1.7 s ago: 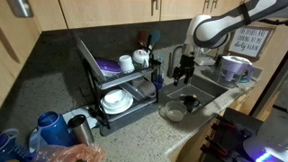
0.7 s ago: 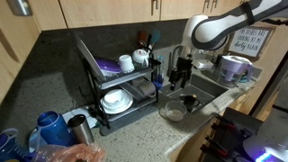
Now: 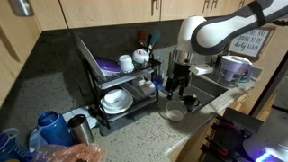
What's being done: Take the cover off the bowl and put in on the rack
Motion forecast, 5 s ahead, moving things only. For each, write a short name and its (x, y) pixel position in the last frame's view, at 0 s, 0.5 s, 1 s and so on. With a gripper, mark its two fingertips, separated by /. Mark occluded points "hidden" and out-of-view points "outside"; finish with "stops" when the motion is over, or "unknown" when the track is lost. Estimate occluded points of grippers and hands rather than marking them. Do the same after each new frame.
gripper: (179, 95)/(169, 99) (179, 95)/(169, 99) (180, 102)/(170, 106) (182, 117)/(170, 122) (178, 133)/(166, 139) (175, 139)/(164, 147) (176, 142)/(165, 150) outside outside outside outside

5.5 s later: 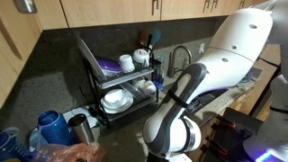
dark round lid: hidden hidden hidden hidden hidden (129, 160) (132, 150) (135, 141) (137, 133) (136, 126) (130, 110)
gripper: outside outside outside outside outside outside (145, 148)/(143, 148) (147, 133)/(145, 133) (150, 127)/(148, 126) (150, 127)/(148, 127) (140, 113)/(138, 111)

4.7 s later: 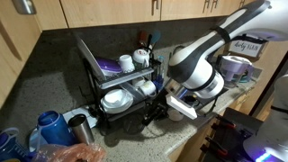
dark round lid: (134, 123) (126, 99) (126, 72) (129, 51) (124, 50) (116, 54) (111, 55) (108, 55) (107, 57) (108, 60) (109, 62)
gripper: (146, 124)/(144, 123) (137, 102)/(135, 100) (133, 79)/(132, 76) (136, 53)/(136, 51) (132, 51)/(132, 48) (125, 58)/(125, 55) (115, 68)/(115, 65) (111, 61)/(111, 59) (112, 61)/(112, 59) (114, 63)/(114, 59) (115, 66)/(115, 53)

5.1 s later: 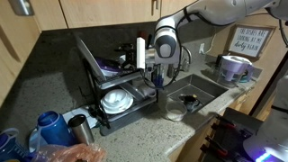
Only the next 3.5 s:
gripper: (116, 66)/(115, 52) (116, 73)/(115, 58) (122, 104)/(113, 83) (133, 125)/(118, 106) (149, 140)/(131, 126) (165, 143)/(147, 136) (174, 138)/(157, 136) (183, 133)/(168, 136)

